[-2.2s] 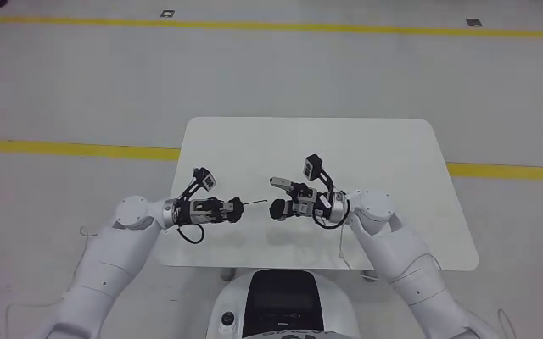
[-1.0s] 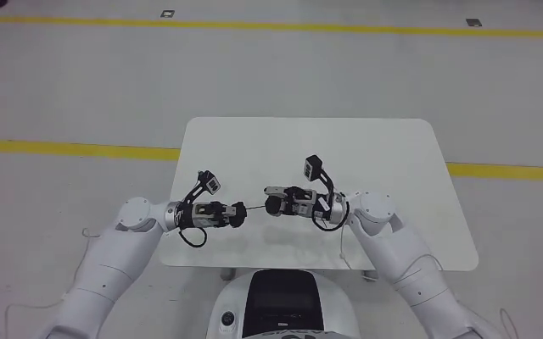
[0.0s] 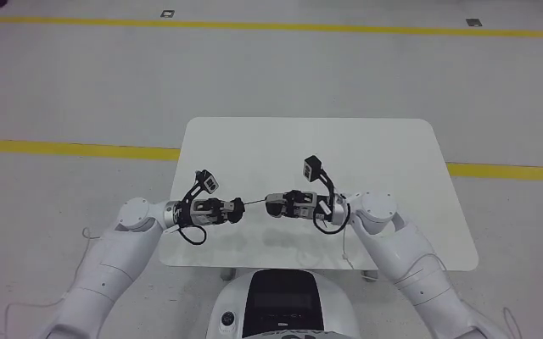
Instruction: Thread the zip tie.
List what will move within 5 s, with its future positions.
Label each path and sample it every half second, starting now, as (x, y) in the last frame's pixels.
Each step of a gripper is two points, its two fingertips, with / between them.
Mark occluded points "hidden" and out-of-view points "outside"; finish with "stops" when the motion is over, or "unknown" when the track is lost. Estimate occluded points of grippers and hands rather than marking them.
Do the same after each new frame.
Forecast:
robot's left gripper: (244, 207)/(244, 207) (244, 207)/(244, 207) (244, 207)/(244, 207) (244, 207)/(244, 207) (246, 217)/(236, 197) (244, 220)/(230, 194) (245, 219)/(237, 199) (248, 215)/(240, 197) (256, 214)/(246, 195) (256, 209)/(247, 193) (259, 205)/(254, 197)
robot's right gripper: (265, 198)/(266, 203) (265, 199)/(266, 201) (264, 199)/(265, 202) (265, 200)/(265, 201) (267, 196)/(267, 196) (271, 189)/(271, 190) (265, 196)/(265, 197) (265, 194)/(265, 194) (262, 196)/(262, 196) (262, 198)/(262, 198) (260, 202)/(260, 202)

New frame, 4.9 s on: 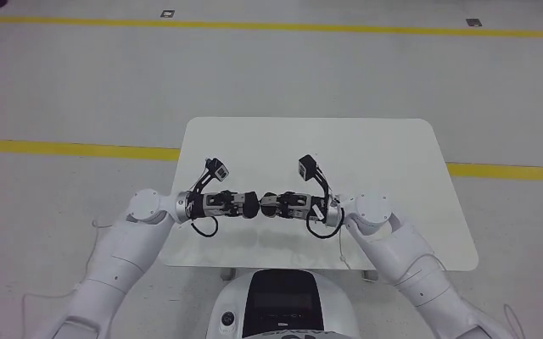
robot's right gripper: (259, 202)/(260, 202) (260, 202)/(260, 202) (262, 197)/(263, 198) (262, 198)/(262, 199) (260, 201)/(260, 201) (260, 201)/(260, 201) (260, 202)/(260, 202) (264, 188)/(267, 205) (268, 184)/(272, 210) stops

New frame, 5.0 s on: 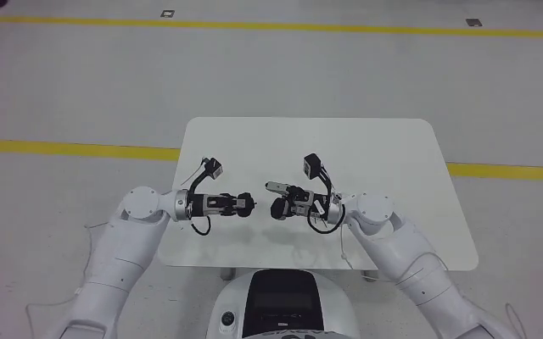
black zip tie: (240, 204) (244, 199) (247, 200) (250, 202) (251, 202) (256, 203) stops
robot's left gripper: (253, 204)/(253, 203) (257, 197)/(257, 197) (262, 201)/(262, 201) (262, 201)/(262, 201) (262, 201)/(262, 201) (270, 203)/(270, 203) stops
robot's right gripper: (268, 184)/(272, 210) (268, 184)/(272, 210) (268, 184)/(272, 210) (283, 176)/(285, 203) (297, 180)/(297, 207) (297, 180)/(297, 207) (297, 180)/(297, 207) (297, 180)/(297, 207) (300, 181)/(308, 204) (296, 194)/(326, 205) (291, 201)/(327, 203)

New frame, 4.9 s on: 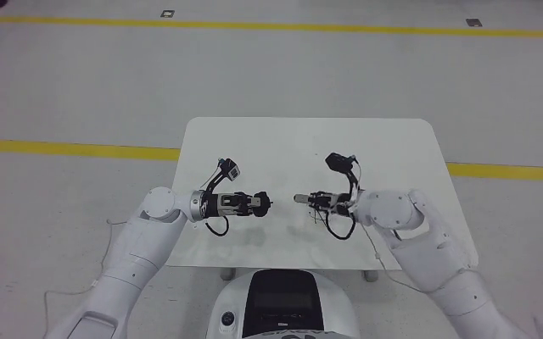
robot's right gripper: (293, 198)/(326, 204) (290, 208)/(329, 204) (289, 215)/(328, 208) (290, 216)/(329, 209) (294, 214)/(332, 207) (305, 212)/(319, 210) (307, 209)/(318, 208) (307, 207)/(320, 205) (315, 211)/(323, 210) stops

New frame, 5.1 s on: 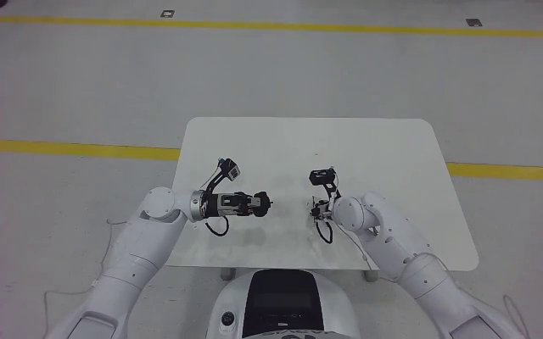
black zip tie: (314, 209) (311, 208) (315, 203) (317, 199) (316, 181) (315, 179) (309, 180) (299, 185) (290, 188) (281, 193) (278, 196)
robot's right gripper: (310, 211)/(318, 210) (309, 211)/(310, 211) (313, 205)/(313, 205) (315, 201)/(315, 201) (313, 182)/(313, 182) (311, 180)/(311, 180) (304, 179)/(305, 179) (296, 185)/(297, 185) (280, 194)/(281, 194) (278, 193)/(279, 192) (275, 196)/(275, 196)

